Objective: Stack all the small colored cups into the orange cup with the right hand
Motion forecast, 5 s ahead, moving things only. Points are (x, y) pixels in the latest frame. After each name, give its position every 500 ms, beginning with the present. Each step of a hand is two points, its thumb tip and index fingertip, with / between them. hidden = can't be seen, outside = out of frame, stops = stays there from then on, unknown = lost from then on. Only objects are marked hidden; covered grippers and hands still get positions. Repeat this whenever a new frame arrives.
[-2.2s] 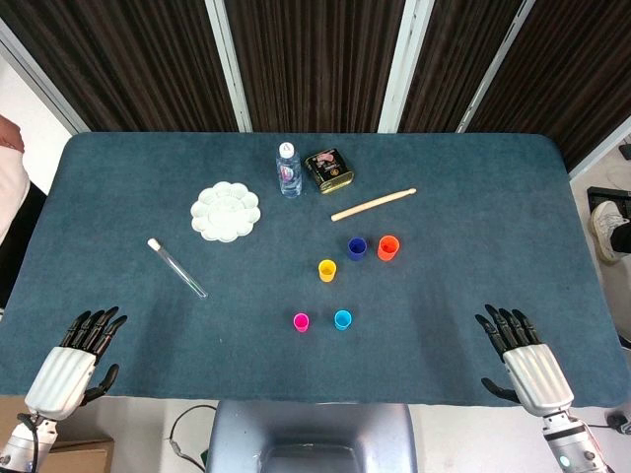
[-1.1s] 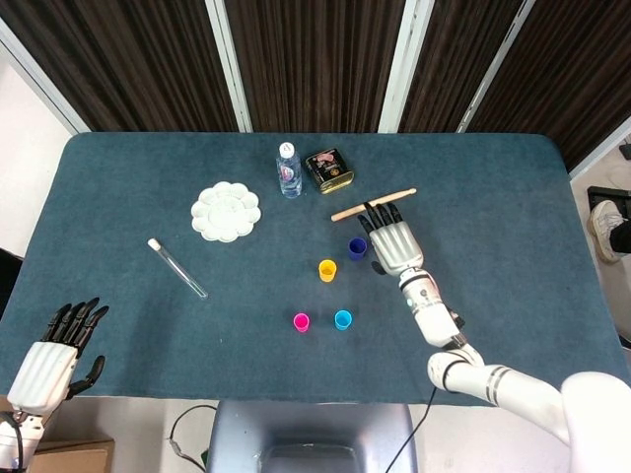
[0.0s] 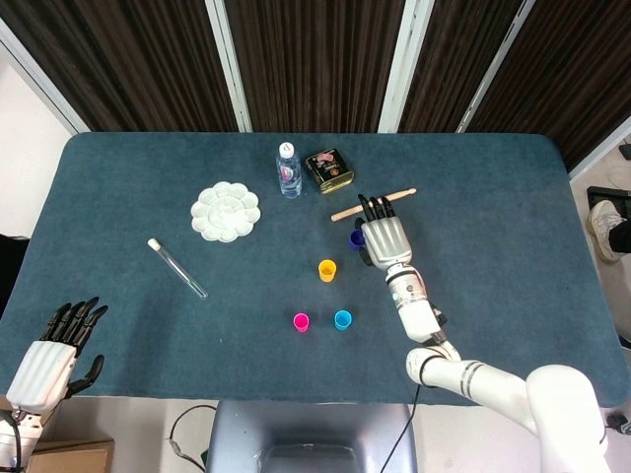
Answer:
dark blue cup: (357, 239) (387, 236) (389, 244) stops
yellow cup: (327, 270) (327, 270) (327, 270) (327, 270) (326, 270) (331, 258) (364, 242) (387, 239) (388, 243) stops
right robot hand: (361, 249)/(357, 222) (390, 245)/(387, 220) (396, 251)/(387, 210) (355, 272)/(341, 232) (332, 278)/(323, 249) (333, 267)/(327, 241) (364, 252)/(362, 226) (387, 248)/(385, 222) (378, 273)/(367, 239) (358, 310)/(334, 267) (349, 331)/(333, 306)

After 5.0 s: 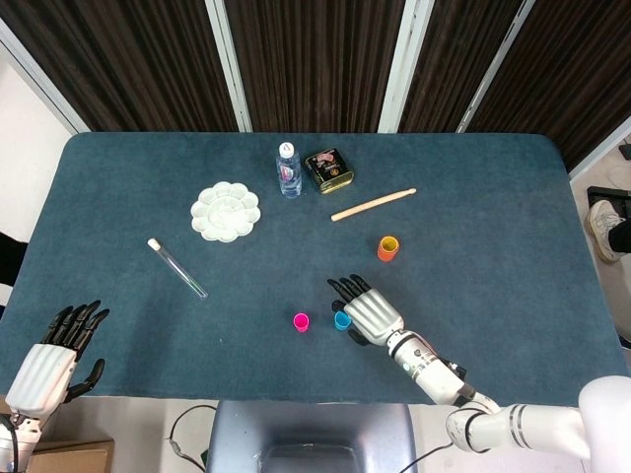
light blue cup: (342, 320) (352, 291) (377, 241) (390, 235) (389, 240) hidden (388, 244) (388, 244) (388, 244) hidden hidden
pink cup: (301, 322) (301, 322) (301, 322) (301, 322) (301, 322) (301, 322) (301, 322) (301, 322) (321, 292) (366, 235) (385, 240)
right robot hand: (349, 331)/(333, 306) (355, 301)/(346, 278) (377, 251)/(374, 228) (390, 245)/(388, 222) (381, 258)/(375, 226) (346, 297)/(328, 258) (314, 329)/(295, 301) (306, 330)/(295, 308) (323, 301)/(318, 280) (366, 244)/(365, 223) (386, 249)/(384, 223)

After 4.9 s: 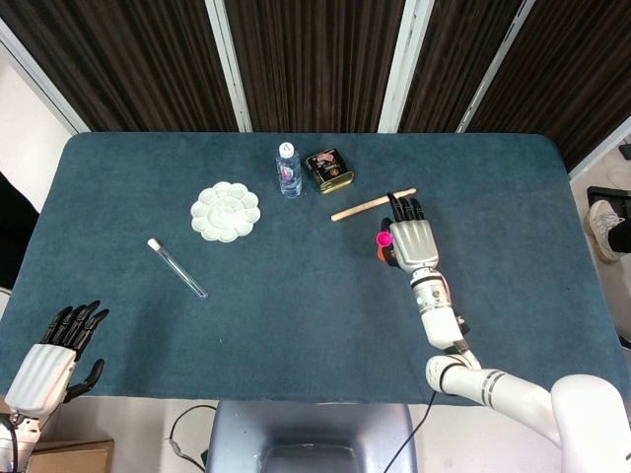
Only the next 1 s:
right robot hand: (385, 248)/(384, 227) (390, 253)/(384, 208) (456, 322)/(450, 267)

